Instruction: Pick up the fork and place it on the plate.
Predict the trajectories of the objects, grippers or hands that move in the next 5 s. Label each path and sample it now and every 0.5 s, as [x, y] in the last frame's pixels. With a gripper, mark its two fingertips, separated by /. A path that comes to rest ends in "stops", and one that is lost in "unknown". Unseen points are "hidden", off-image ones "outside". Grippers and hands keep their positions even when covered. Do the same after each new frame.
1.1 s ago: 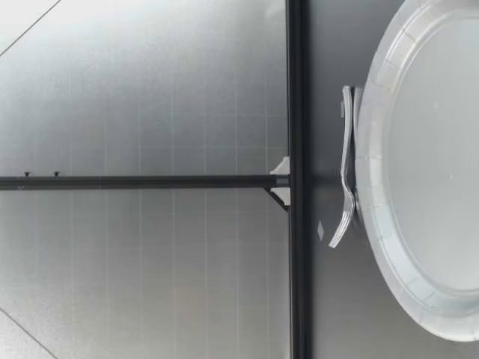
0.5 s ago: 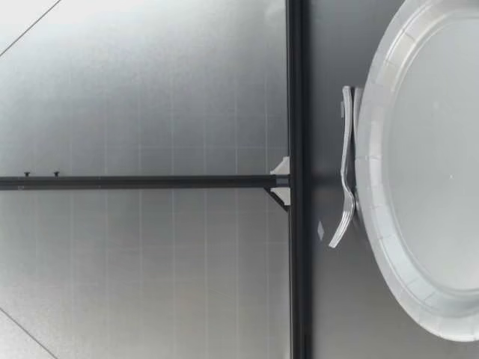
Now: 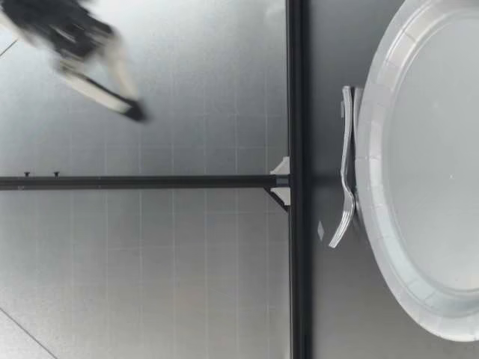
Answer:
white plastic fork: [346, 169] [346, 169] [346, 169] [346, 169] [346, 169] [346, 169] [346, 168] [273, 185] [124, 224] [23, 254] [7, 288]
left gripper: [143, 120]/[147, 118] [282, 161]/[281, 157] [315, 172]/[312, 170] [333, 160]/[328, 159] [340, 163]/[335, 162] [347, 166]/[342, 165] [352, 166]/[348, 166] [281, 181]/[278, 179] [174, 205]/[171, 201] outside outside
right gripper: outside outside outside outside outside outside outside outside outside [47, 297]/[68, 289] [34, 292]/[58, 285]

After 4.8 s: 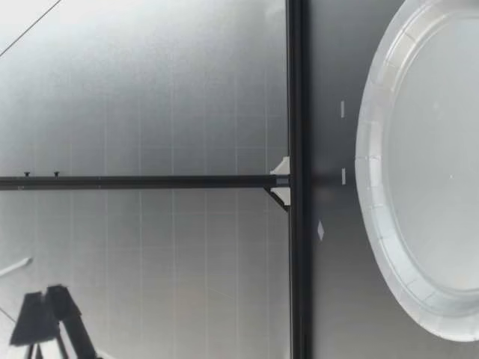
white plastic fork: [6, 271] [7, 313] [9, 317] [9, 332] [72, 333] [238, 343] [343, 338] [405, 316] [439, 309] [448, 313] [453, 314]
left gripper: outside outside outside outside outside [0, 185]/[7, 166] [19, 184]/[35, 165] [44, 182]/[57, 163] [54, 180]/[67, 162] [55, 181]/[69, 162] [59, 179]/[72, 161]
right gripper: [33, 294]/[57, 286] [37, 290]/[61, 282] [50, 285]/[62, 282] [61, 301]/[72, 297] [67, 311]/[78, 306] outside outside outside outside outside outside

